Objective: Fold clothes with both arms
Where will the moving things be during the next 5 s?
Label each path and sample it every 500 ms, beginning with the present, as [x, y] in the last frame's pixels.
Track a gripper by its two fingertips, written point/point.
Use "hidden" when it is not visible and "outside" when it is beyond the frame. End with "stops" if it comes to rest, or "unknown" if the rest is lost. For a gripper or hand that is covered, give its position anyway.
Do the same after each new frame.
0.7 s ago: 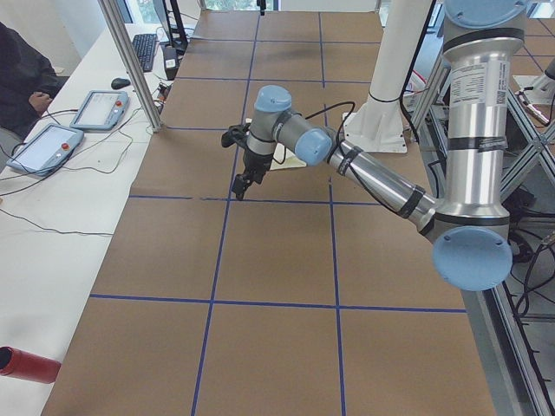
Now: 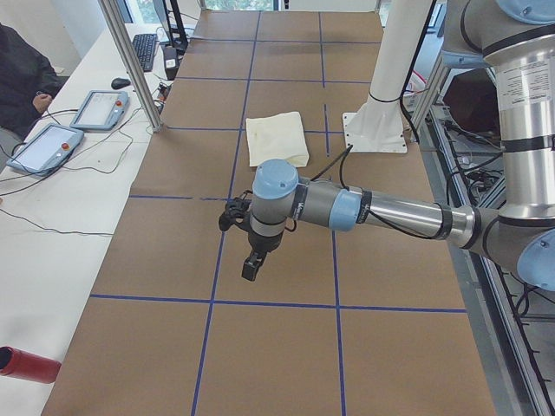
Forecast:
robot's left gripper: [251, 278]/[267, 252] [263, 298]/[277, 269] [271, 305]/[282, 275] [281, 307]/[288, 276] stops

